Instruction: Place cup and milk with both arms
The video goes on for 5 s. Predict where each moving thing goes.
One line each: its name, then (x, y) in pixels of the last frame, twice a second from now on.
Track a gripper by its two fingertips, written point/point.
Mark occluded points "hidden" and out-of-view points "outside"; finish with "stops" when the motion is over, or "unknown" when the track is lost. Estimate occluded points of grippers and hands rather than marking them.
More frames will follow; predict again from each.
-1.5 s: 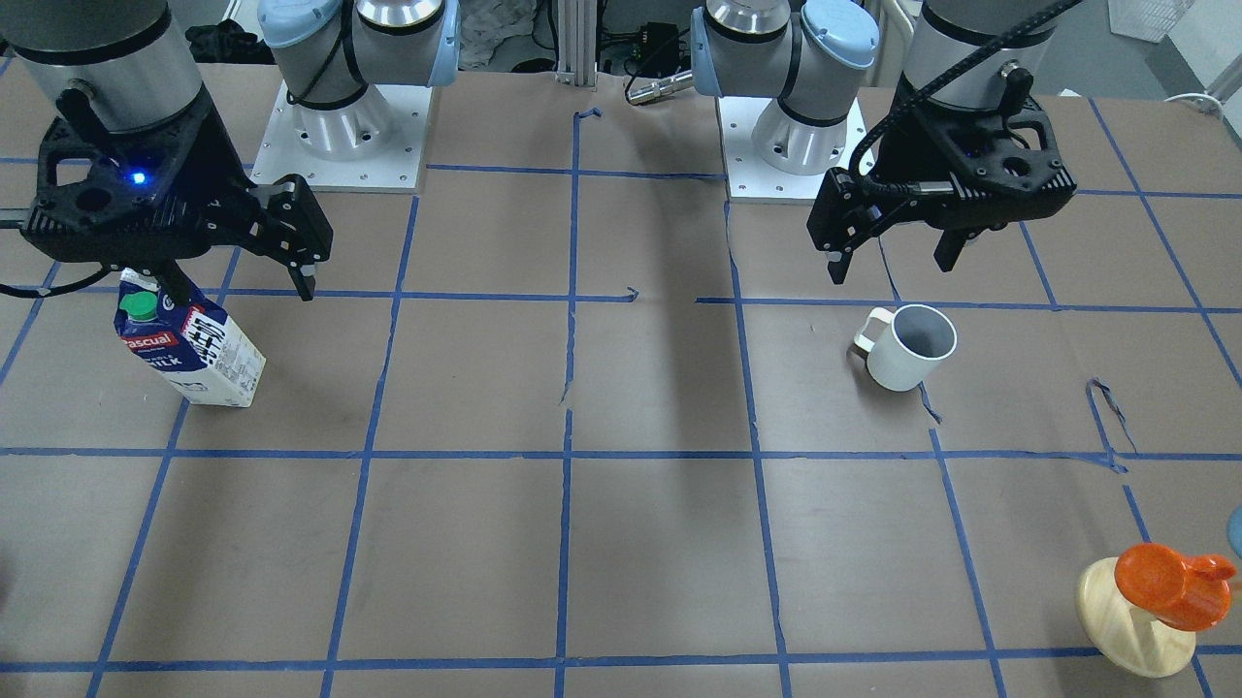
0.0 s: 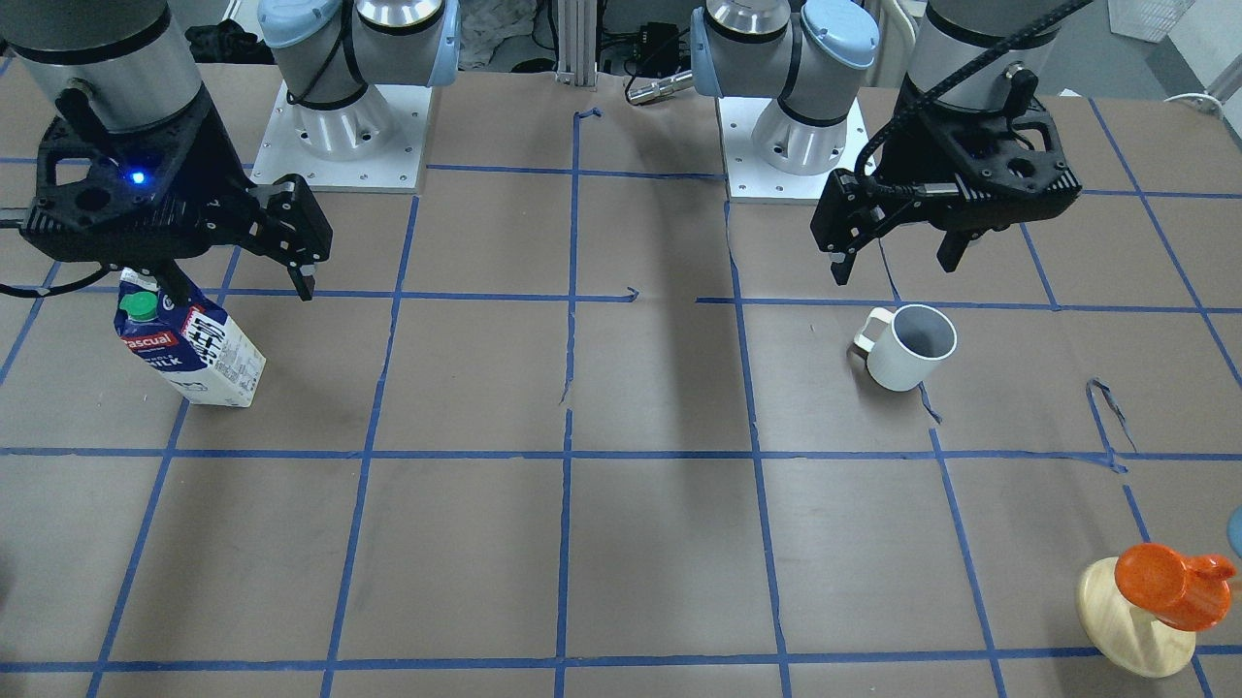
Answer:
robot's left gripper: (939, 265)/(843, 278) (937, 267)/(842, 280) (936, 267)/(841, 280) (937, 268)/(842, 279) (945, 273)/(851, 284) (978, 278)/(886, 287) (1011, 278)/(924, 284) (1021, 284)/(946, 289) (999, 297)/(933, 303) (987, 305)/(931, 312) (976, 326)/(938, 330)

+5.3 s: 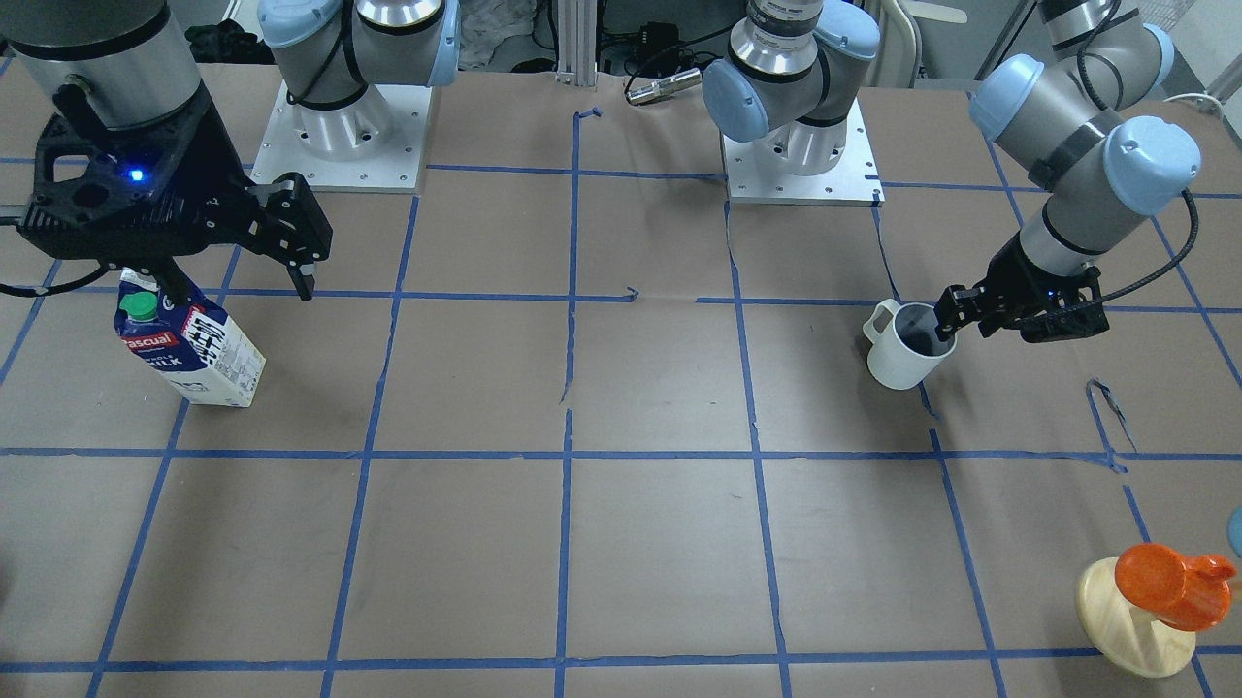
white mug: (906, 345) (905, 349) (868, 366) (800, 393) (733, 424) (673, 469) (612, 514) (586, 533) stops
robot's left gripper: (977, 330)/(939, 334) (962, 335)/(936, 337) (948, 344)/(946, 344) (884, 368)/(881, 368) (760, 408)/(758, 409) (674, 474)/(672, 476) (634, 501)/(632, 502) (616, 499)/(613, 500) (623, 490)/(593, 504) (679, 470)/(606, 493) (811, 396)/(722, 403)
robot's right gripper: (304, 291)/(190, 296) (304, 292)/(189, 296) (304, 292)/(190, 296) (301, 292)/(187, 297) (302, 292)/(187, 297) (302, 294)/(188, 298) (293, 298)/(180, 300) (290, 299)/(177, 302) (294, 300)/(180, 304) (268, 307)/(151, 309) (182, 324)/(73, 325)

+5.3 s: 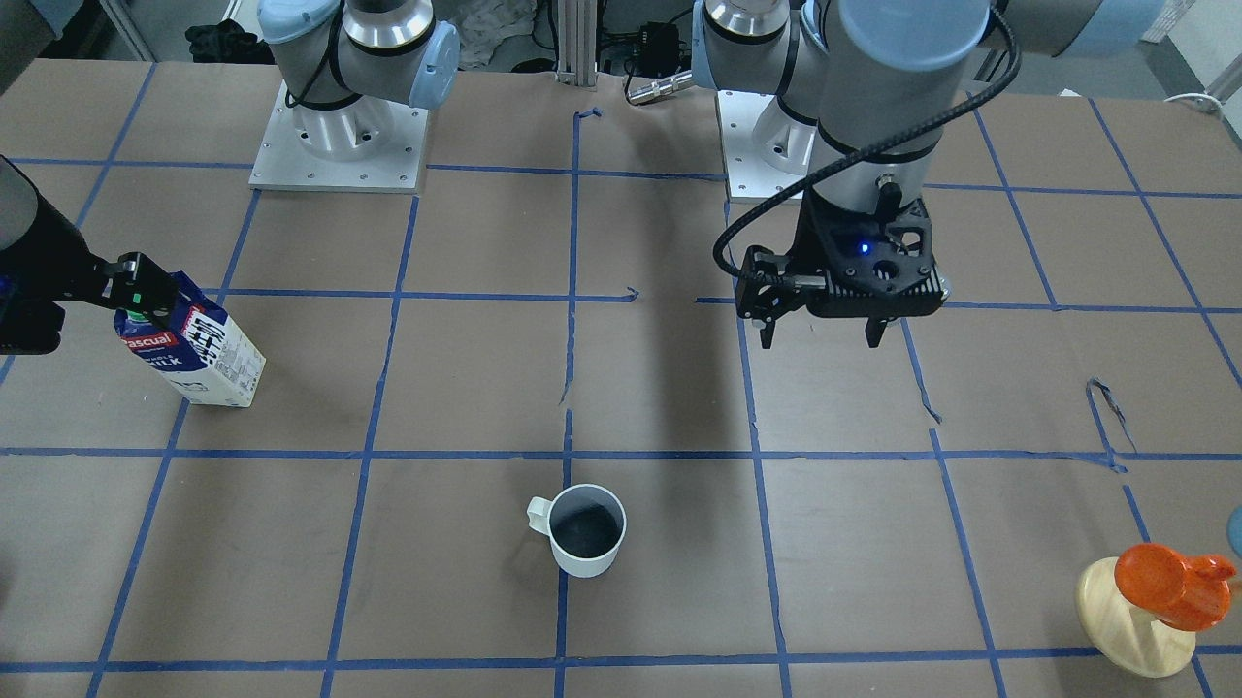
blue and white milk carton: (190, 345) (190, 345) (190, 345) (183, 348) (163, 354) (215, 389) (311, 443) (407, 496) (450, 508) (470, 502) (483, 498)
robot's left gripper: (862, 345)/(766, 348) (892, 316)/(793, 319) (903, 316)/(804, 320) (893, 317)/(795, 320) stops
robot's right gripper: (163, 319)/(63, 319) (186, 303)/(100, 306) (190, 307)/(112, 312) (180, 308)/(133, 312) (156, 308)/(119, 310) (139, 356)/(97, 356) (262, 441)/(218, 442) (402, 466)/(363, 466) (483, 455)/(445, 455) (490, 455)/(444, 455) (441, 396)/(342, 394)

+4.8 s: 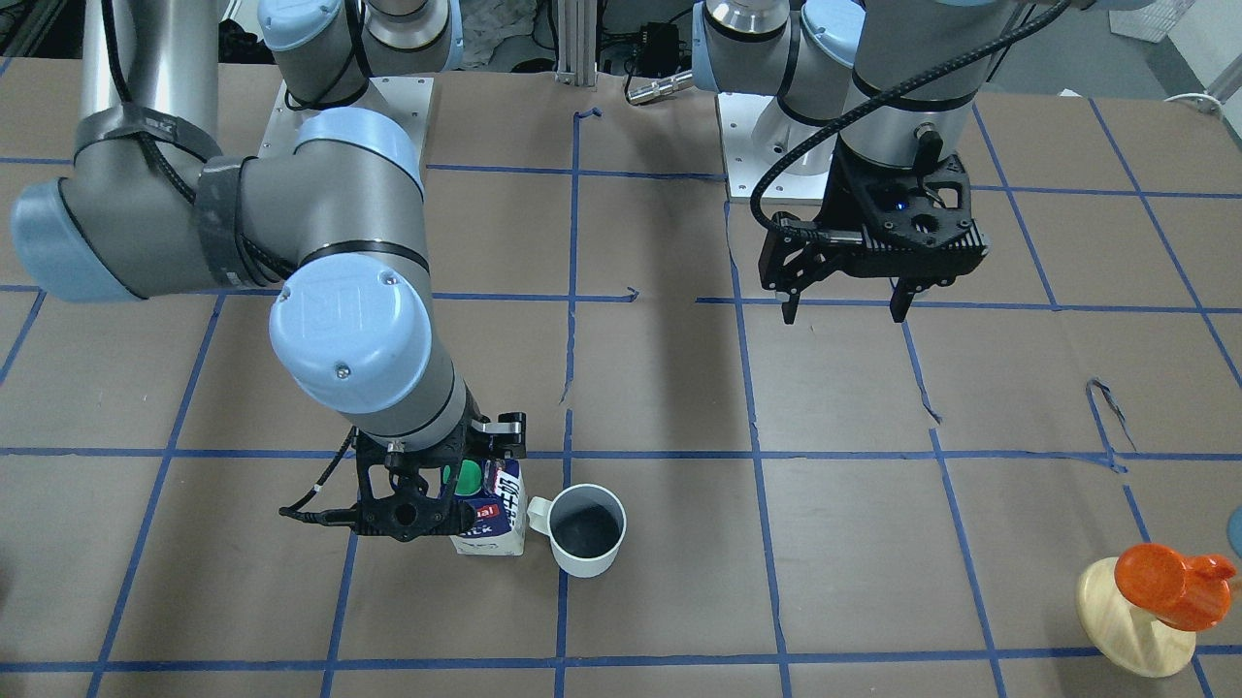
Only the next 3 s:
robot's right gripper: (479, 433)/(390, 432) (344, 289)/(239, 290) (325, 251)/(226, 250) (305, 246)/(201, 242) stops

